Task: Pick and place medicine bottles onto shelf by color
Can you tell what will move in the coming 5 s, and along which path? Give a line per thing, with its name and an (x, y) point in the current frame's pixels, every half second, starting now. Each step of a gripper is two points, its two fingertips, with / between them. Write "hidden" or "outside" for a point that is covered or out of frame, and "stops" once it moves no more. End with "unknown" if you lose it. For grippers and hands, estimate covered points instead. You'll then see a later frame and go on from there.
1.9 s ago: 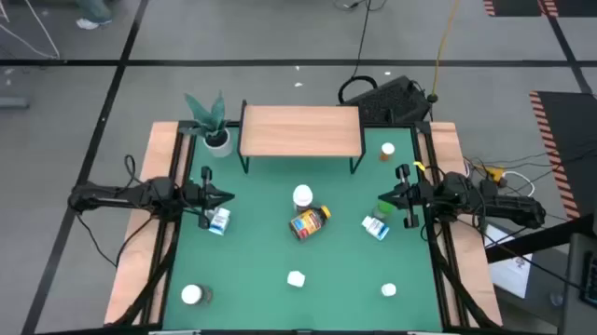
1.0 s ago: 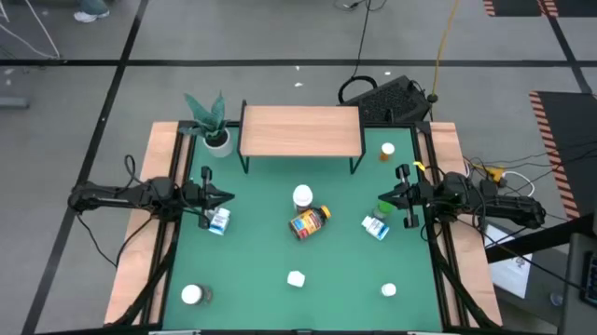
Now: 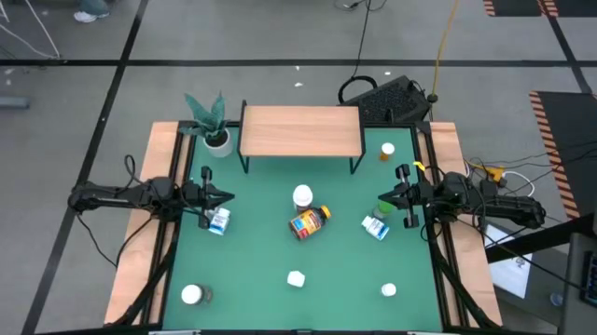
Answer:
robot's left gripper: (235, 197)/(235, 198) (235, 197)/(235, 198) (235, 197)/(235, 198) (235, 197)/(235, 198) (232, 193)/(232, 194) (231, 170)/(232, 171) (238, 170)/(241, 179) (251, 179)/(254, 190) (280, 183)/(283, 195) (301, 186)/(305, 205) (302, 182)/(307, 199)
robot's right gripper: (378, 198)/(378, 198) (378, 198)/(378, 198) (378, 198)/(378, 198) (380, 197)/(380, 197) (379, 186)/(378, 184) (373, 180)/(374, 172) (373, 166)/(377, 156) (366, 171)/(371, 161) (364, 177)/(368, 166) stops

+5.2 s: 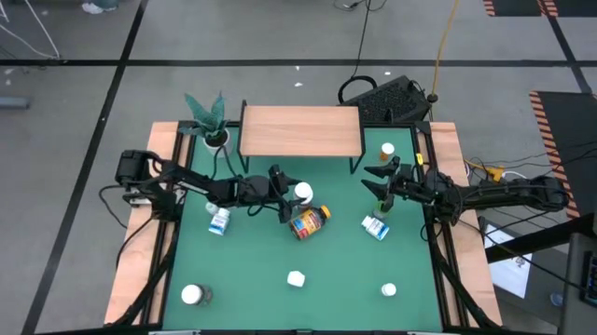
white bottle with magenta label: (303, 196) (298, 187) (292, 179) (268, 121) (258, 106) stops
robot's left gripper: (303, 183)/(307, 199) (304, 185)/(307, 199) (289, 165)/(293, 180) (265, 107)/(272, 122) (256, 93)/(262, 106) (257, 91)/(263, 103) (251, 86)/(260, 103) (234, 94)/(244, 113) (240, 151)/(242, 168) (283, 192)/(283, 208) (305, 205)/(307, 226)

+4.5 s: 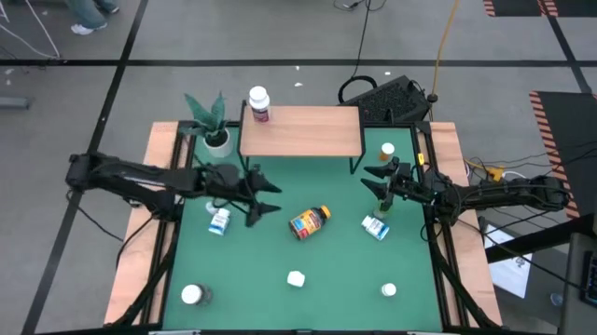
amber bottle with yellow cap: (309, 222) (310, 222) (312, 222) (312, 218) (309, 205) (298, 193) (292, 181) (301, 179) (308, 186) (311, 189) (314, 192)
robot's left gripper: (283, 192)/(283, 208) (305, 205)/(307, 226) (305, 213)/(310, 234) (303, 213)/(307, 229) (303, 198)/(309, 215) (287, 182)/(299, 200) (283, 174)/(298, 190) (294, 172)/(309, 189) (300, 178)/(314, 197) (304, 187)/(313, 212) (297, 180)/(306, 206)
robot's right gripper: (362, 181)/(364, 171) (361, 183)/(363, 173) (360, 185)/(363, 175) (360, 185)/(363, 175) (369, 187)/(368, 174) (346, 196)/(346, 180) (322, 195)/(320, 175) (310, 195)/(307, 175) (306, 194)/(304, 178) (304, 205)/(303, 187) (312, 202)/(314, 184)

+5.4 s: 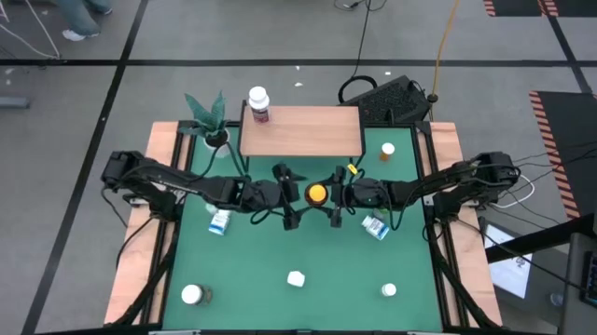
amber bottle with yellow cap: (316, 195) (316, 197) (301, 177) (285, 156) (270, 136) (262, 129) (257, 125) stops
robot's left gripper: (309, 179)/(314, 206) (318, 182)/(322, 204) (320, 185)/(323, 200) (306, 164)/(311, 179) (269, 122)/(277, 136) (256, 111)/(265, 122) (253, 107)/(262, 117) (253, 106)/(262, 116) (252, 104)/(263, 117) (241, 109)/(256, 128) (242, 170)/(249, 186)
robot's right gripper: (310, 203)/(312, 184) (310, 209)/(311, 189) (309, 208)/(310, 188) (313, 198)/(318, 173) (327, 199)/(331, 174) stops

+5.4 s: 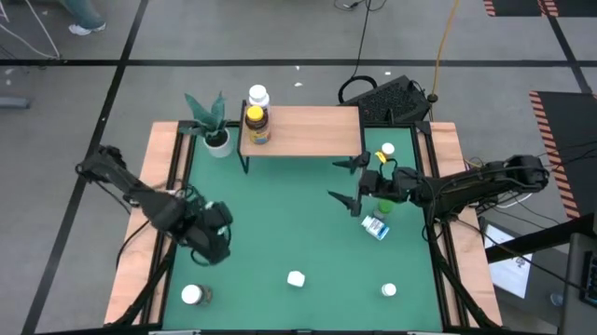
clear bottle with white cap: (197, 294) (197, 294) (197, 294) hidden hidden hidden hidden (192, 294) hidden (252, 245) (279, 229)
robot's left gripper: (219, 226)/(225, 238) (192, 275)/(205, 285) (174, 287)/(199, 294) (181, 293)/(205, 300) (184, 289)/(203, 297) (184, 290)/(199, 297) (185, 284)/(202, 293) (185, 286)/(197, 294) (198, 266)/(209, 275) (241, 233)/(246, 245) (272, 215)/(272, 230)
robot's right gripper: (327, 188)/(333, 162) (328, 190)/(331, 163) (328, 192)/(330, 165) (328, 192)/(330, 165) (328, 193)/(330, 166) (328, 193)/(330, 166) (328, 193)/(330, 167) (328, 194)/(330, 167) (325, 206)/(321, 180) (302, 238)/(295, 215) (291, 240)/(287, 218)

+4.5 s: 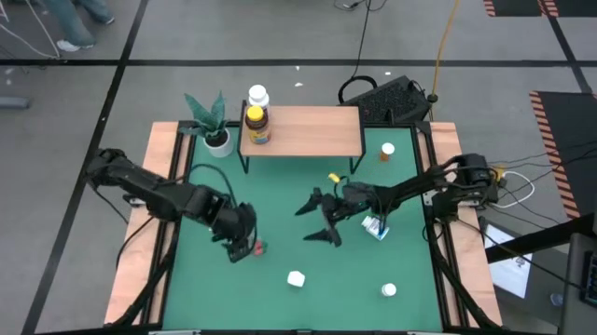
clear bottle with white cap: (252, 245) (279, 229) (287, 225) (299, 212) (321, 202) (321, 205) (321, 204) (318, 203) (314, 203) (302, 183) (265, 154)
robot's left gripper: (241, 233)/(246, 245) (272, 215)/(272, 230) (280, 213)/(279, 229) (287, 203)/(286, 226) (307, 180)/(310, 202) (316, 192)/(313, 218) (315, 183)/(315, 210) (316, 185)/(316, 212) (316, 190)/(316, 208) (303, 170)/(306, 187) (266, 142)/(274, 156)
robot's right gripper: (302, 238)/(295, 215) (291, 240)/(287, 218) (291, 241)/(288, 222) (294, 231)/(294, 213) (322, 214)/(323, 194) (315, 218)/(316, 199) (315, 217)/(317, 197) (311, 217)/(312, 198) (310, 217)/(312, 197) (312, 201)/(322, 178) (314, 200)/(324, 177)

